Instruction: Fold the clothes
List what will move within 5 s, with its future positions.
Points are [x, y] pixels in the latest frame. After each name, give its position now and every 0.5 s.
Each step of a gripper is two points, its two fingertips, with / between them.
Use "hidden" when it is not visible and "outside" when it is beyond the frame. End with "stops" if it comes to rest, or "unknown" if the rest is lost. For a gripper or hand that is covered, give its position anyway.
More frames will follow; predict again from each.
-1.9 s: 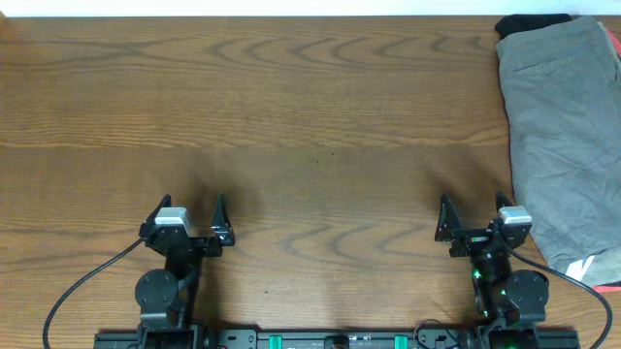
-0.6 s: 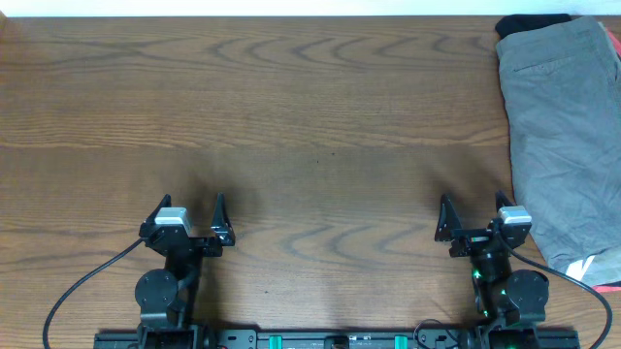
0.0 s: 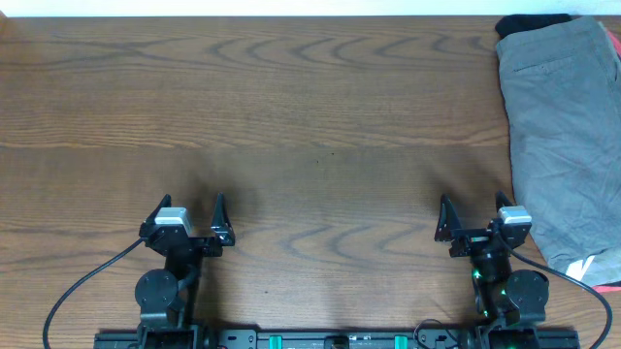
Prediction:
grey shorts: [569, 147] [569, 147] [569, 147] [569, 147] [569, 147] [569, 147] [569, 147] [569, 147] [569, 147] [569, 147] [540, 142]
robot's right gripper: [444, 196]/[494, 193] [444, 195]/[494, 192] [417, 210]/[444, 198] [446, 188]/[482, 173] [477, 70]/[534, 82] [479, 54]/[535, 52] [489, 75]/[530, 70] [501, 89]/[529, 86] [521, 86]/[521, 86] [532, 72]/[532, 72] [505, 64]/[505, 64]

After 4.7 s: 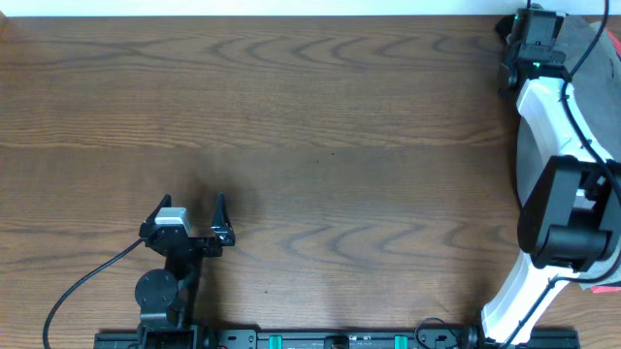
grey shorts: [572, 142] [519, 142] [444, 146] [357, 157] [342, 158] [342, 158] [342, 158] [342, 158] [339, 152] [342, 143] [349, 134]
robot's right gripper: [539, 60]/[539, 60] [470, 65]/[470, 65] [343, 98]/[343, 98] [256, 146]/[280, 137] [383, 127]/[427, 135] [444, 162]/[485, 180] [422, 175]/[458, 189] [413, 185]/[447, 197] [428, 187]/[428, 187] [434, 147]/[434, 147] [441, 127]/[466, 138]

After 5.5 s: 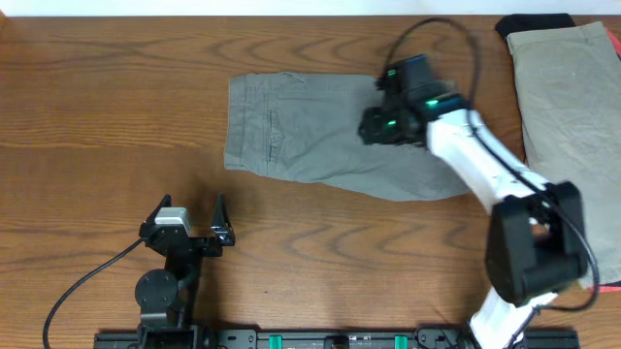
grey shorts: [349, 134] [349, 134] [347, 143] [343, 157] [347, 158] [353, 155] [361, 149] [370, 144] stops
robot's left gripper: [172, 195]/[222, 195] [172, 195]/[222, 195] [172, 195]/[222, 195] [172, 195]/[222, 195] [172, 195]/[222, 195] [172, 195]/[222, 195] [172, 195]/[222, 195] [172, 195]/[222, 195] [172, 195]/[222, 195] [175, 194]/[224, 195] [228, 202]/[258, 211]
robot's right gripper: [356, 133]/[375, 132] [334, 162]/[335, 162] [342, 186]/[342, 186] [317, 223]/[317, 223] [348, 218]/[348, 218] [372, 219]/[372, 219] [399, 206]/[399, 206] [387, 169]/[430, 173] [488, 118]/[531, 143] [539, 120]/[579, 153] [539, 120]/[579, 153]

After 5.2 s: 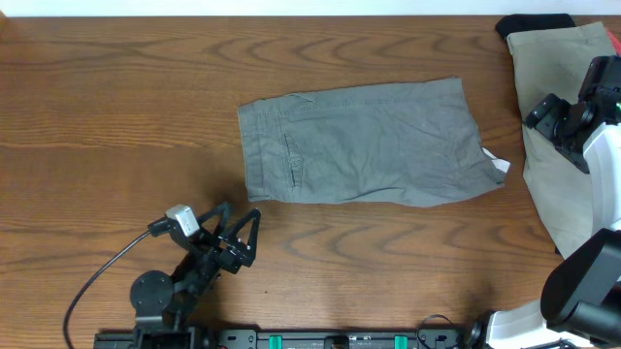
grey shorts: [370, 144] [370, 144] [370, 144] [370, 144] [370, 144] [371, 144] [372, 147] [339, 165] [301, 178] [307, 179] [330, 177]
robot's left gripper: [228, 202]/[258, 211] [193, 191]/[238, 182] [210, 157]/[249, 144] [224, 150]/[258, 135] [239, 156]/[271, 140] [253, 154]/[277, 144] [263, 158]/[264, 158] [219, 189]/[220, 189] [187, 173]/[188, 173] [253, 140]/[254, 140] [318, 135]/[320, 135]

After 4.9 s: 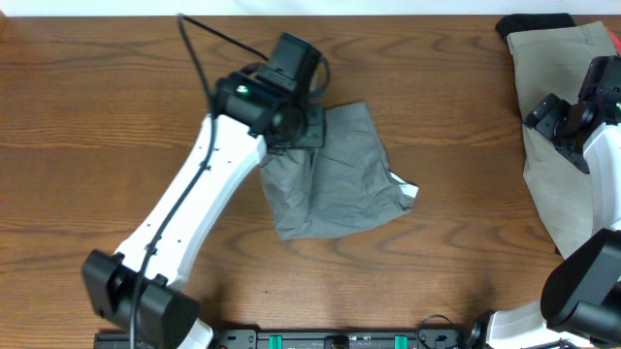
grey shorts: [329, 177] [335, 174] [336, 173] [337, 173] [337, 173] [345, 180] [359, 192] stops
robot's left gripper: [310, 133]/[311, 133] [343, 139]/[344, 139] [329, 143]/[368, 143] [341, 154]/[357, 154] [366, 178]/[380, 179] [375, 192]/[387, 193] [388, 215]/[396, 216] [389, 205]/[398, 207] [391, 218]/[400, 219] [402, 227]/[411, 229] [403, 237]/[412, 238]

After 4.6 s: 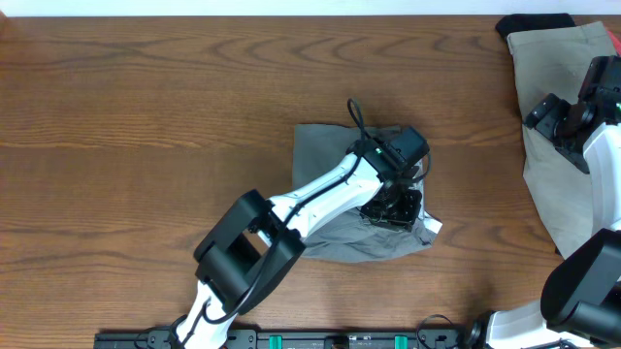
grey shorts: [361, 194] [361, 194] [361, 194] [366, 199] [371, 204] stops
robot's left gripper: [403, 228]/[412, 230] [408, 241]/[417, 243] [402, 199]/[411, 201] [385, 210]/[394, 212] [402, 231]/[410, 233] [393, 231]/[412, 237] [383, 173]/[413, 179] [391, 154]/[419, 160] [402, 156]/[403, 157] [396, 152]/[398, 153] [363, 155]/[389, 160]

